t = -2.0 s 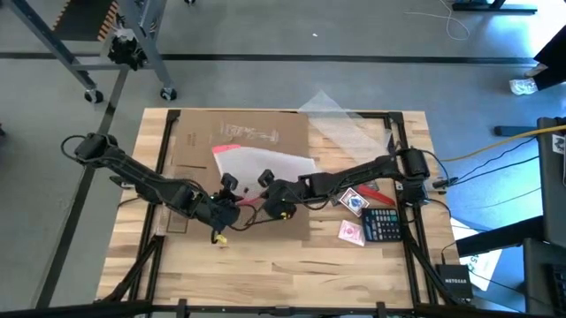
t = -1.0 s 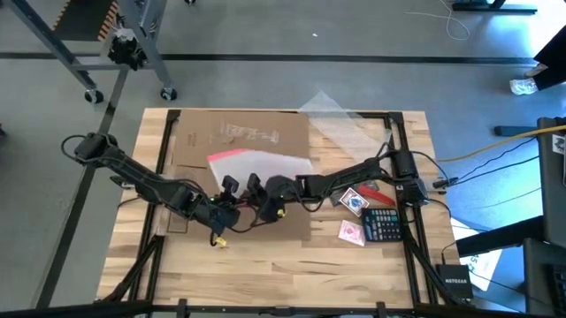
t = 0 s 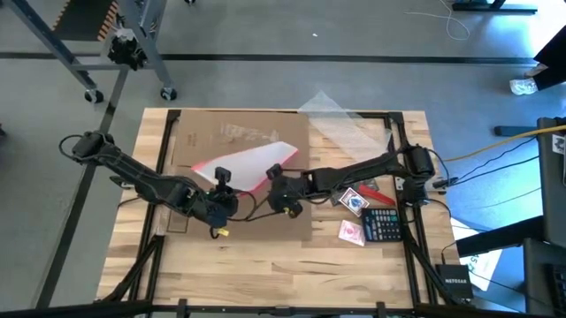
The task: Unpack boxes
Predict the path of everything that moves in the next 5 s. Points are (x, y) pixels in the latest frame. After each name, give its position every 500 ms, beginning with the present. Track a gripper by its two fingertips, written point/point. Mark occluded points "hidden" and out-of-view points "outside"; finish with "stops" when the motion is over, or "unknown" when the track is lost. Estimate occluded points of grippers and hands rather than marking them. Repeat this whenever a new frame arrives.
white mesh pouch with pink trim: (246, 168) (244, 173) (239, 174) (237, 176) (238, 178) stops
robot's left gripper: (241, 191)/(241, 191) (227, 196)/(227, 197) (222, 196)/(222, 197) (228, 191)/(229, 203) (240, 174)/(243, 187) (259, 184)/(262, 196) (261, 184)/(264, 194) (261, 186)/(261, 186) (262, 185)/(262, 187) (261, 179)/(265, 189) (259, 180)/(264, 192)
robot's right gripper: (269, 192)/(269, 192) (306, 173)/(306, 173) (314, 162)/(315, 158) (304, 168)/(306, 157) (277, 185)/(277, 172) (277, 185)/(277, 174) (277, 186)/(277, 174) (274, 191)/(274, 178) (274, 183)/(276, 171) stops

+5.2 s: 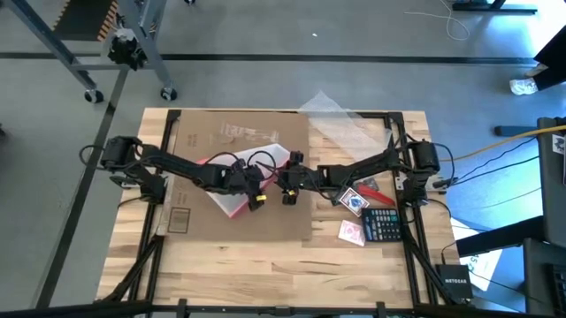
white mesh pouch with pink trim: (242, 177) (241, 175) (241, 175) (240, 174) (240, 174) (239, 174) (235, 172) (227, 166) (230, 166) (236, 168) (237, 170)
robot's left gripper: (259, 178)/(264, 189) (260, 187)/(260, 187) (256, 178)/(256, 178) (269, 173)/(271, 180) (270, 165)/(273, 174) (269, 166)/(273, 175) (266, 162)/(270, 171) (258, 158)/(261, 166) (256, 161)/(256, 161) (264, 162)/(264, 163) (266, 162)/(266, 162)
robot's right gripper: (274, 182)/(277, 170) (274, 183)/(276, 171) (276, 184)/(278, 172) (280, 179)/(283, 167) (280, 179)/(282, 168) (280, 179)/(282, 168) (280, 179)/(283, 168) (280, 179)/(283, 168) (276, 183)/(278, 171) (265, 187)/(265, 174) (258, 185)/(259, 173)

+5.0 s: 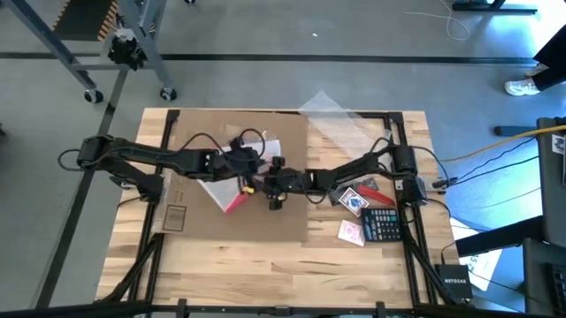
robot's left gripper: (266, 162)/(266, 162) (256, 154)/(256, 155) (261, 155)/(261, 156) (267, 163)/(267, 164) (256, 151)/(256, 151) stops
robot's right gripper: (258, 185)/(259, 173) (262, 189)/(265, 178) (246, 179)/(250, 167) (247, 173)/(251, 162) (261, 183)/(266, 173) (256, 177)/(260, 166) (283, 182)/(285, 169) (327, 173)/(333, 162) (341, 182)/(350, 169) (340, 184)/(349, 172) (332, 184)/(338, 172)

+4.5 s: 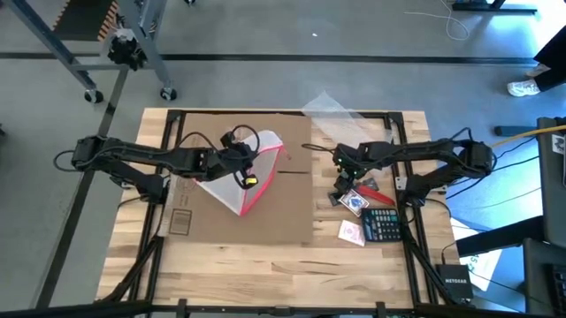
small round grey object: hidden hidden (292, 175) (272, 172) (266, 187) (266, 185) (265, 187) (264, 188) hidden (260, 190) hidden
robot's right gripper: (340, 184)/(349, 172) (332, 184)/(338, 172) (282, 182)/(285, 166) (256, 176)/(261, 157) (256, 171)/(260, 151) (269, 184)/(267, 166) (291, 195)/(293, 177) (271, 197)/(274, 180) (250, 189)/(252, 170) (270, 203)/(272, 185) (256, 190)/(256, 189)

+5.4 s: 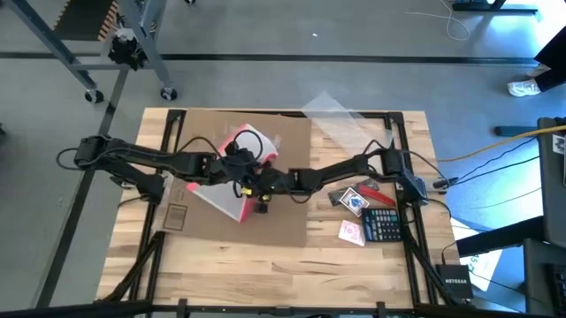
white mesh pouch with pink trim: (234, 173) (235, 175) (235, 175) (235, 175) (235, 175) (235, 175) (235, 175) (235, 175) (238, 174) (247, 173) (243, 171)
blue playing card box: (354, 201) (354, 201) (354, 201) (354, 201) (352, 201) (348, 199) (342, 193) (337, 189) (315, 186) (268, 183) (263, 182)
dark plastic packet: (353, 191) (353, 191) (353, 191) (353, 191) (352, 190) (350, 188) (347, 185) stops
robot's right gripper: (242, 185)/(243, 183) (284, 182)/(284, 180) (322, 181)/(322, 180) (348, 207)/(359, 193) (349, 206)/(361, 193) (346, 210)/(357, 197) (341, 206)/(352, 192) (340, 197)/(349, 186) (316, 197)/(322, 184) (266, 194)/(270, 178) (269, 191)/(274, 177)

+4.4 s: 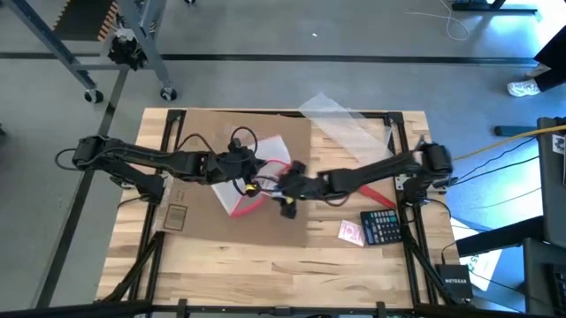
white mesh pouch with pink trim: (248, 173) (244, 172) (240, 170) stops
blue playing card box: (269, 184) (264, 182) (259, 180) stops
robot's right gripper: (275, 196)/(279, 180) (261, 191)/(266, 176) (276, 194)/(282, 180) (263, 179)/(270, 166) (254, 177)/(265, 159) (307, 199)/(312, 178) (341, 213)/(348, 193) (346, 228)/(353, 207) (346, 246)/(350, 224) (346, 249)/(349, 227) (337, 243)/(339, 226)

